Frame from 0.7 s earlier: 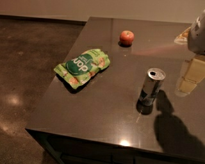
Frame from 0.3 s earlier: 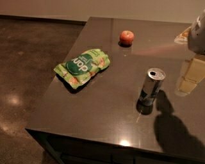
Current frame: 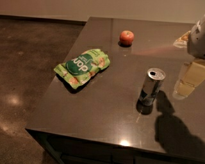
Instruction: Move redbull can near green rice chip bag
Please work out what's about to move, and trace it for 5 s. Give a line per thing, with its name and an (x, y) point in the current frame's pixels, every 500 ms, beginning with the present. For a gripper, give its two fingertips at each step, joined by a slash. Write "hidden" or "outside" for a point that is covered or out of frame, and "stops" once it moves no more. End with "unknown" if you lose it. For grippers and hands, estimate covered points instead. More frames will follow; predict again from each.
silver and blue Red Bull can: (152, 87) (152, 87) (152, 87) (152, 86) (152, 86) (147, 82) (142, 78) (126, 73) (115, 69) (107, 68) (104, 69)
robot gripper: (177, 98)/(174, 45) (163, 103)/(166, 53) (154, 101)/(159, 59) (148, 95)/(153, 64) (142, 89)/(147, 69) (137, 82)/(142, 65) (132, 75)/(136, 61) (116, 70)/(120, 57) (105, 66)/(109, 53) (97, 65)/(102, 52) (94, 66)/(98, 53)

